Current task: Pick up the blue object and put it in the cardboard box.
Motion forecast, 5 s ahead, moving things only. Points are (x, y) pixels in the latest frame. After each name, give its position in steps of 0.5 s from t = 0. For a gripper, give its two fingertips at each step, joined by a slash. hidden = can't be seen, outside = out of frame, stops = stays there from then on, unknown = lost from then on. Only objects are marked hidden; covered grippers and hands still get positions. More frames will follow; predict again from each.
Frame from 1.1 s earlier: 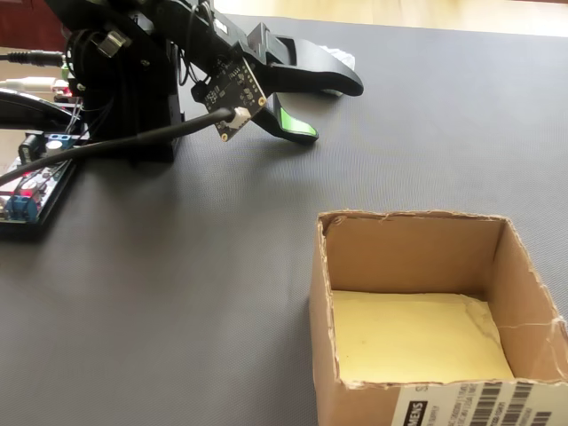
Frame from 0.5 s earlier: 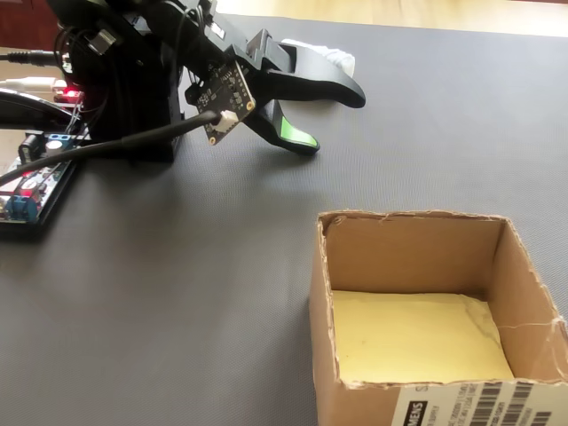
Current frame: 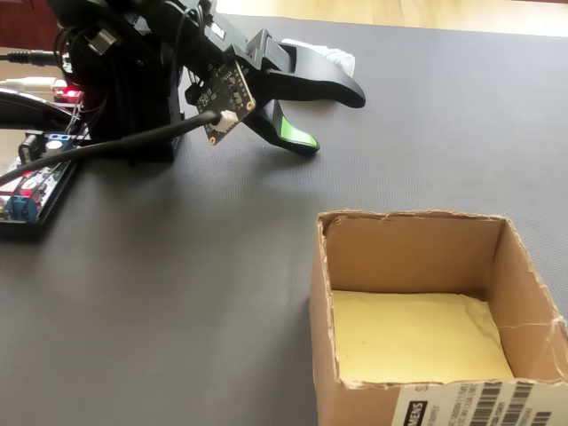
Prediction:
light blue yarn spool: (314, 67) (314, 67) (314, 67) (314, 67) (314, 67) (314, 67) (314, 67) (314, 67) (316, 68) (320, 68) (333, 76)
black gripper with green pads: (318, 149)/(363, 104) (318, 148)/(362, 100) (314, 140)/(357, 89) (305, 122)/(345, 67) (287, 112)/(328, 60) (287, 89)/(330, 43) (286, 73)/(330, 33) (283, 67)/(326, 35) (281, 85)/(319, 54) (290, 84)/(316, 54) (306, 92)/(338, 60)

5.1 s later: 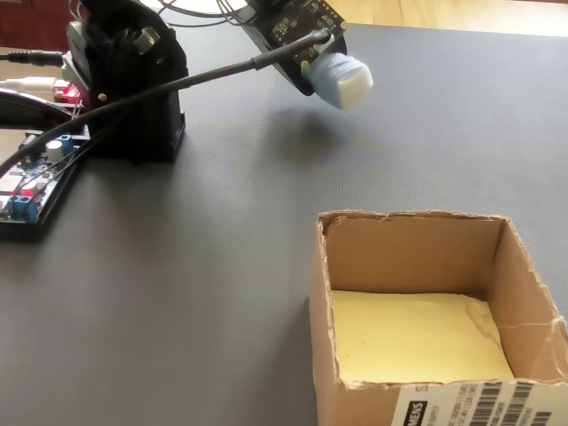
light blue yarn spool: (335, 77) (346, 76) (382, 93) (362, 122) (391, 129) (431, 212) (394, 326) stops
black gripper with green pads: (310, 94)/(343, 61) (329, 96)/(365, 59) (365, 105)/(412, 72) (348, 138)/(400, 106) (375, 148)/(436, 111) (430, 204)/(492, 168) (441, 197)/(489, 153) (447, 111)/(496, 50) (386, 108)/(432, 53) (329, 142)/(376, 96) (318, 149)/(364, 106)

